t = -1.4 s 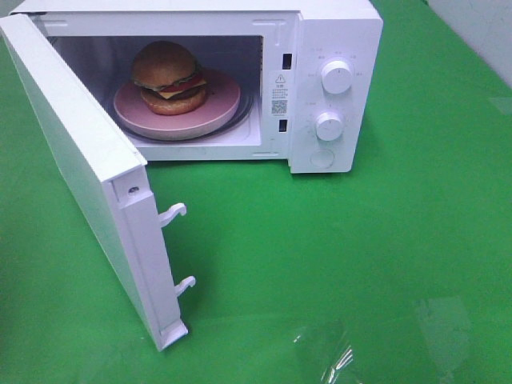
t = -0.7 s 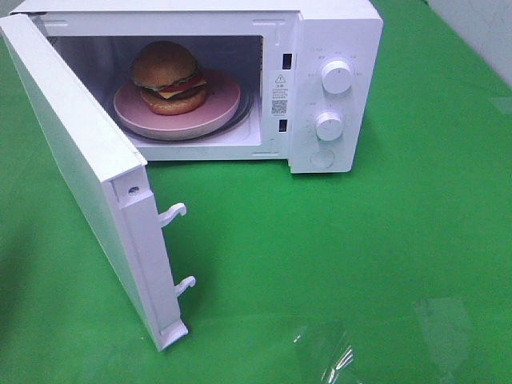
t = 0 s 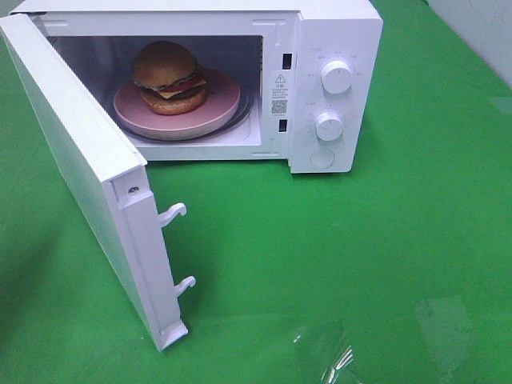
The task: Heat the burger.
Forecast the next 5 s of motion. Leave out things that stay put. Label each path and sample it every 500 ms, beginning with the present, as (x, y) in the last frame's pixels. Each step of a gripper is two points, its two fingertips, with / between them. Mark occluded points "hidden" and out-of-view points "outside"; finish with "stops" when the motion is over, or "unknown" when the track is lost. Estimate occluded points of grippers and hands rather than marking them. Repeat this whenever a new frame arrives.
white microwave door: (93, 171) (93, 171) (93, 171) (117, 148) (142, 124) (162, 105) (162, 100) stops
left gripper: outside outside (62, 189)/(55, 152) (112, 155)/(84, 131) (162, 121)/(113, 111) (208, 94)/(142, 94) (239, 92)/(172, 92) (247, 103)/(181, 102) (282, 144)/(214, 134) (318, 221)/(244, 195) (231, 248)/(150, 231)

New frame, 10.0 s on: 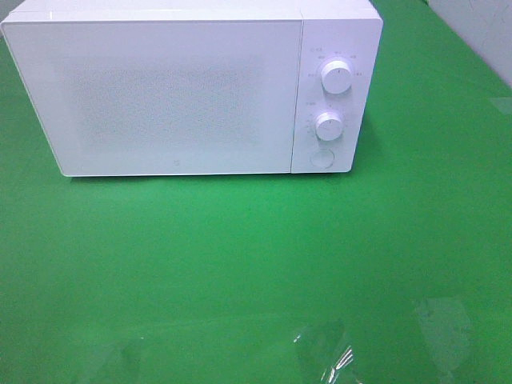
right gripper: outside outside outside outside (507, 96)/(510, 108) (459, 108)/(510, 121) (384, 134)/(464, 142) (331, 153)/(415, 156) (317, 136)/(393, 138) (306, 116)/(374, 119) (301, 114)/(368, 117)

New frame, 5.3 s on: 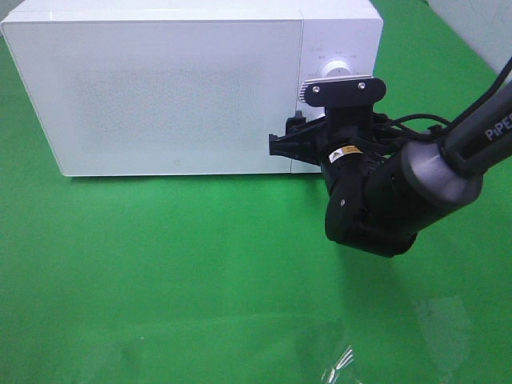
right gripper: (298, 114)/(364, 116) (298, 119)/(361, 121) (305, 119)/(354, 125) (314, 118)/(345, 130) (323, 115)/(336, 135) (330, 113)/(327, 139) (330, 113)/(327, 139) (316, 105)/(312, 157) (302, 116)/(315, 174) (308, 148)/(330, 182) (334, 191)/(364, 209)

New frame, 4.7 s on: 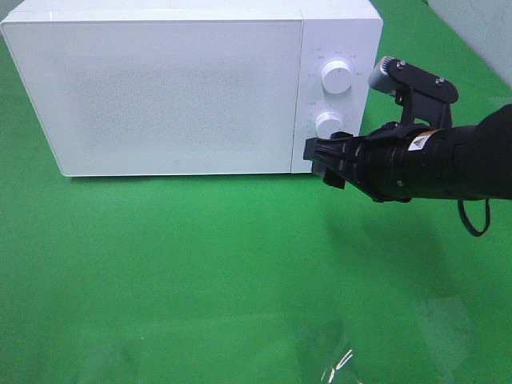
right gripper: (314, 165)/(338, 184) (351, 214)/(388, 231) (393, 235)/(448, 253) (441, 246)/(504, 268) outside outside outside outside outside outside (509, 102)/(510, 114)

